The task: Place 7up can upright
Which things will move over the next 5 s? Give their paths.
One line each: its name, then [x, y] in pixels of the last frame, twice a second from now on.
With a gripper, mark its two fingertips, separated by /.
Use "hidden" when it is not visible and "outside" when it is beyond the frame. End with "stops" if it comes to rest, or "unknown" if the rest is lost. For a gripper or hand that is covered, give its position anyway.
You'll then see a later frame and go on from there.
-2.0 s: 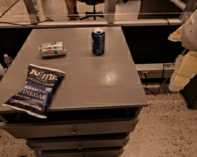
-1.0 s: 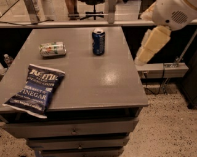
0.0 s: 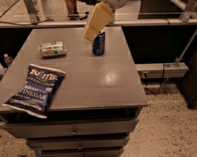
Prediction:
white 7up can: [52, 49] [52, 49] [52, 49] [52, 49] [52, 49] [52, 49] [52, 49] [52, 49] [52, 49] [51, 48] [50, 43]
robot gripper with yellow fingers: [85, 42]/[95, 2] [83, 44]/[93, 6] [74, 46]/[82, 14] [64, 48]/[71, 21] [54, 51]/[60, 28] [46, 55]/[52, 34] [41, 58]/[47, 37] [41, 59]/[46, 41] [41, 58]/[45, 43] [39, 54]/[43, 43] [36, 47]/[40, 36]

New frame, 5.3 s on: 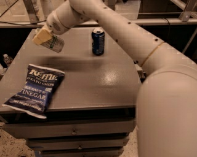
white 7up can: [49, 40] [50, 49] [58, 47] [66, 38] [71, 35] [73, 38] [74, 42] [76, 48] [77, 52] [78, 52] [79, 53]
robot gripper with yellow fingers: [34, 42]/[38, 32] [36, 49]/[41, 39] [45, 44]/[54, 35] [54, 33]/[66, 24] [60, 29]/[73, 21] [61, 32]/[74, 24] [63, 36]/[75, 29] [65, 42]/[76, 35] [66, 46]/[78, 38] [69, 47]/[81, 41] [69, 51]/[87, 42]

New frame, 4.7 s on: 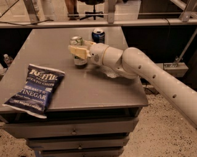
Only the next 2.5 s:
blue Pepsi can: [98, 42] [100, 41] [101, 41] [103, 40] [103, 42] [102, 42]
robot gripper with yellow fingers: [69, 48]/[83, 41] [70, 53]/[89, 42] [70, 57]/[95, 43] [79, 55]/[104, 39] [97, 55]/[117, 38] [111, 57]/[126, 38]

